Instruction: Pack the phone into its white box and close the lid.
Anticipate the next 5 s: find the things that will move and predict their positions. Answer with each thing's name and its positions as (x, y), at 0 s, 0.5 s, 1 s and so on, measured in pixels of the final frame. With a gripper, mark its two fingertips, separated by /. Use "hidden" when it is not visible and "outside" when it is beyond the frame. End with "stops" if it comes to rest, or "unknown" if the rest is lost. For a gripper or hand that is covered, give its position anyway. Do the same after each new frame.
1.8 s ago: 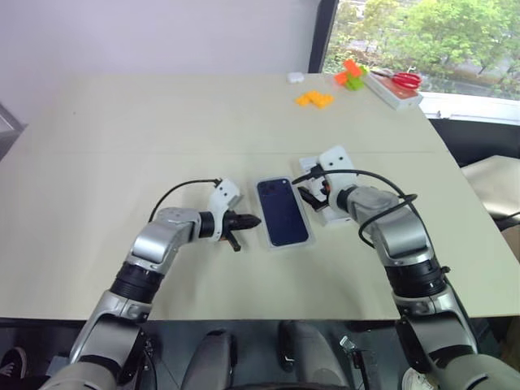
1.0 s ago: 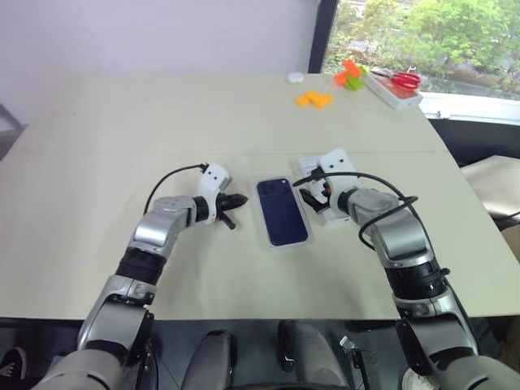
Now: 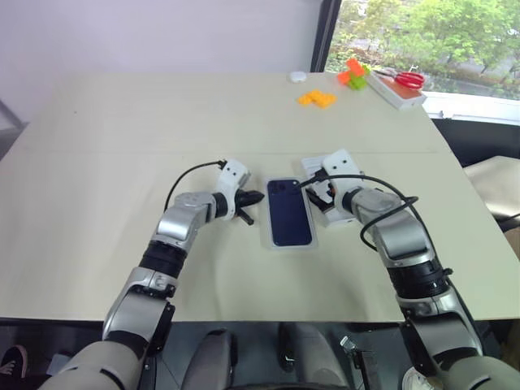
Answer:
white box lid with phone picture: (330, 190) (310, 172) (289, 155) (276, 145) (257, 165) (242, 195) (253, 197) (264, 199) (265, 201) (267, 202) (274, 201)
white box base holding blue phone: (290, 213) (291, 213) (291, 213) (289, 213) (288, 212) (282, 211) (284, 211) (290, 210) (299, 210) (308, 209) (313, 209)
left gripper: (265, 195)/(264, 197) (247, 188)/(247, 190) (230, 182)/(229, 183) (219, 178)/(218, 180) (220, 179)/(219, 181) (223, 180)/(223, 181) (226, 182)/(225, 184) (236, 188)/(236, 189) (244, 196)/(243, 198) (251, 205)/(251, 207) (266, 204)/(266, 206)
right gripper: (306, 189)/(311, 187) (291, 168)/(296, 168) (276, 146)/(280, 149) (266, 132)/(270, 136) (248, 150)/(252, 154) (234, 175)/(238, 180) (247, 177)/(250, 182) (262, 181)/(265, 187) (284, 172)/(288, 183) (305, 162)/(311, 180) (324, 161)/(340, 168)

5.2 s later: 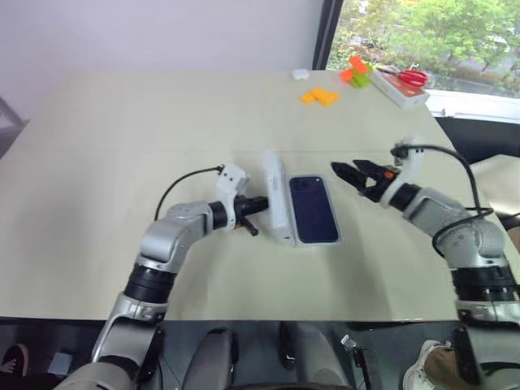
white box lid with phone picture: (279, 199) (306, 203) (306, 204) (308, 204) (314, 203) (314, 204) stops
left gripper: (275, 201)/(274, 203) (299, 204)/(298, 206) (266, 171)/(265, 173) (258, 206)/(258, 208) (290, 214)/(289, 216) (291, 217)/(290, 218) (297, 219)/(296, 221) (293, 231)/(292, 233) (293, 224)/(292, 226) stops
right gripper: (331, 163)/(353, 161) (334, 207)/(349, 179) (335, 197)/(341, 184) (337, 193)/(338, 191) (334, 193)/(335, 192) (333, 199)/(334, 197) (334, 207)/(335, 205) (334, 207)/(335, 205) (339, 208)/(340, 206) stops

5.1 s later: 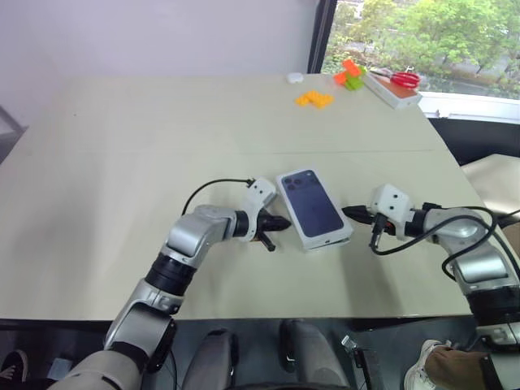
white box lid with phone picture: (314, 208) (312, 207) (309, 207) (298, 205) (297, 205) (294, 207) (285, 204) (284, 205) (287, 205) stops
white box base holding blue phone: (313, 212) (313, 212) (311, 212) (301, 212) (299, 212) (295, 212) (286, 210) stops
left gripper: (291, 223)/(290, 224) (285, 219)/(284, 220) (281, 222)/(280, 224) (274, 221)/(273, 223) (269, 217)/(268, 219) (265, 215)/(265, 217) (260, 211)/(259, 212) (258, 207)/(258, 208) (262, 199)/(261, 200) stops
right gripper: (341, 210)/(342, 209) (345, 207)/(345, 205) (346, 223)/(347, 221) (325, 221)/(326, 219) (323, 205)/(324, 203) (313, 206)/(314, 205) (307, 205)/(308, 204) (313, 203)/(314, 202) (311, 201)/(312, 199) stops

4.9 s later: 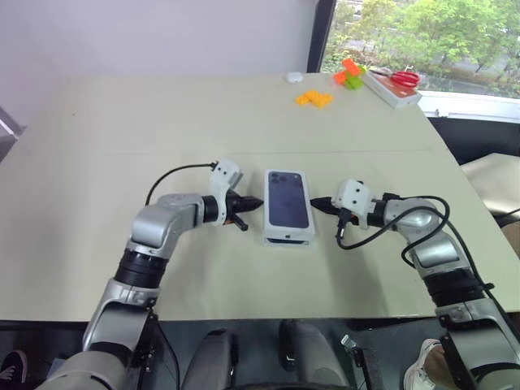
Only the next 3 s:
left gripper: (264, 201)/(263, 202) (263, 207)/(262, 208) (264, 204)/(263, 206) (264, 198)/(263, 200) (264, 209)/(263, 210) (264, 219)/(263, 221) (263, 224)/(262, 226)
right gripper: (309, 202)/(310, 201) (309, 207)/(310, 205) (313, 200)/(314, 199) (315, 190)/(316, 188) (305, 206)/(306, 204) (295, 221)/(296, 219) (290, 230)/(291, 227)

